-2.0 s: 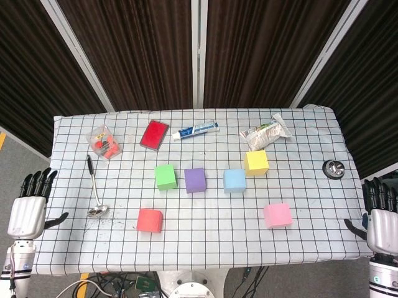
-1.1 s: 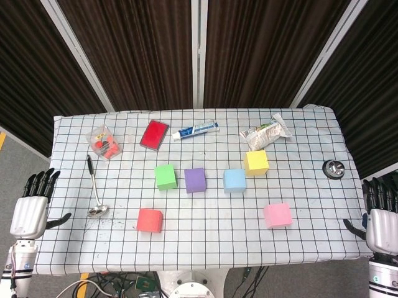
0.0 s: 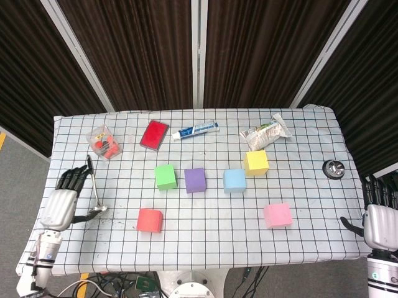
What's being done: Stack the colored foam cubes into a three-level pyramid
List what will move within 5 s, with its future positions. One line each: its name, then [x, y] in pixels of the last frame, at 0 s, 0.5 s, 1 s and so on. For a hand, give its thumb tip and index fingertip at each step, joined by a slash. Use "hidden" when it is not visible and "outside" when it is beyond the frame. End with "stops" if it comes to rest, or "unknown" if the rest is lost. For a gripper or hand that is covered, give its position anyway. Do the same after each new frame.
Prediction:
green foam cube: [165, 177] [165, 177] [165, 177] [165, 177] [165, 178] [169, 181] [173, 181] [177, 182] stops
left robot hand: [102, 210]/[91, 168] [134, 202]/[131, 160] [159, 201]/[157, 161] [167, 192]/[159, 161] [169, 188]/[162, 165] [171, 191]/[166, 168] [176, 191]/[171, 169] [180, 192]/[176, 170] [180, 192]/[177, 170] [181, 192]/[177, 170] [181, 193]/[179, 167]
right robot hand: [341, 217]/[363, 178] [343, 214]/[364, 173] [345, 214]/[366, 173] [346, 215]/[368, 174] [345, 215]/[365, 175] [346, 215]/[368, 174] [349, 212]/[372, 171] [348, 213]/[371, 172] stops

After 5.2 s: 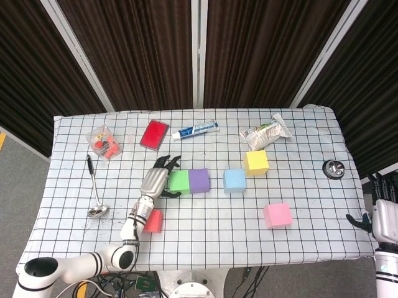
light blue foam cube: [234, 181] [234, 181] [234, 181] [234, 181] [234, 181] [234, 181] [230, 177] [226, 177] [221, 178] stops
left robot hand: [181, 193]/[180, 166] [182, 195]/[180, 158] [124, 189]/[119, 147] [83, 208]/[70, 166] [76, 214]/[60, 173] [74, 215]/[58, 174] stops
right robot hand: [346, 215]/[368, 174] [346, 212]/[368, 172] [300, 193]/[303, 149] [256, 192]/[245, 152] [243, 192]/[231, 155] [238, 191]/[227, 155] [233, 187]/[221, 151] [229, 187]/[215, 151] [225, 187]/[209, 152] stops

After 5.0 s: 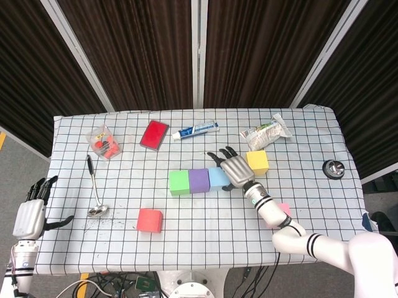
left robot hand: [73, 216]/[58, 176] [73, 216]/[58, 176] [73, 216]/[58, 176] [74, 216]/[59, 176] [74, 216]/[59, 176] [74, 216]/[58, 176] [74, 216]/[58, 176] [78, 217]/[63, 176] [107, 227]/[102, 186] [138, 240]/[140, 201] [147, 238]/[150, 207]
right robot hand: [222, 188]/[207, 153] [221, 188]/[206, 153] [221, 188]/[206, 152] [220, 188]/[205, 152] [219, 189]/[204, 153] [218, 189]/[204, 154] [219, 190]/[204, 154] [220, 186]/[207, 147] [249, 180]/[247, 139] [271, 177]/[275, 135] [277, 181]/[283, 140]

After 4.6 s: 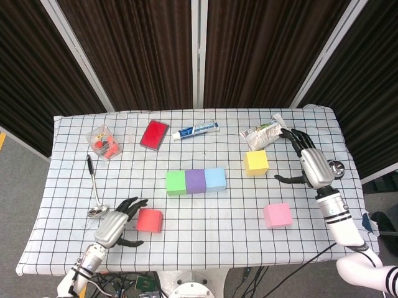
red foam cube: [150, 220] [150, 220] [150, 221] [135, 212] [113, 198] [109, 196] [109, 196] [113, 194] [134, 183] [170, 181] [183, 178]
pink foam cube: [277, 215] [277, 215] [277, 215] [277, 215] [277, 215] [277, 215] [278, 217] [282, 211] [297, 184] [318, 173] [332, 176]
left robot hand: [144, 242]/[147, 204] [148, 237]/[151, 207] [150, 234]/[151, 209] [137, 223]/[134, 199] [117, 210]/[109, 185] [114, 207]/[104, 183] [113, 207]/[104, 183] [117, 205]/[109, 181] [137, 195]/[131, 169] [173, 192]/[169, 168] [186, 189]/[183, 165]
right robot hand: [275, 176]/[280, 135] [278, 182]/[283, 142] [283, 191]/[289, 152] [294, 208]/[298, 168] [300, 226]/[296, 185] [289, 228]/[284, 193] [280, 229]/[277, 201] [280, 223]/[280, 198] [292, 198]/[298, 171] [310, 186]/[323, 159] [323, 188]/[339, 162]

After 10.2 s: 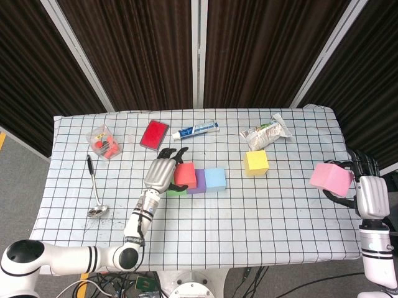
pink foam cube: [331, 180] [331, 181] [330, 181] [325, 181] [295, 179] [254, 177] [236, 174] [220, 172] [211, 173] [208, 174] [206, 174]
left robot hand: [188, 186]/[183, 163] [188, 187]/[183, 163] [188, 187]/[183, 163] [181, 188]/[177, 158] [144, 188]/[137, 148] [101, 195]/[89, 155] [91, 202]/[77, 163] [89, 213]/[77, 173] [88, 217]/[77, 176] stops
right robot hand: [323, 190]/[338, 165] [322, 191]/[337, 166] [322, 192]/[337, 166] [318, 192]/[330, 166] [292, 191]/[296, 163] [254, 188]/[249, 161] [236, 185]/[229, 159] [220, 183]/[215, 158] [211, 184]/[206, 160] [209, 185]/[204, 161] [206, 185]/[202, 161]

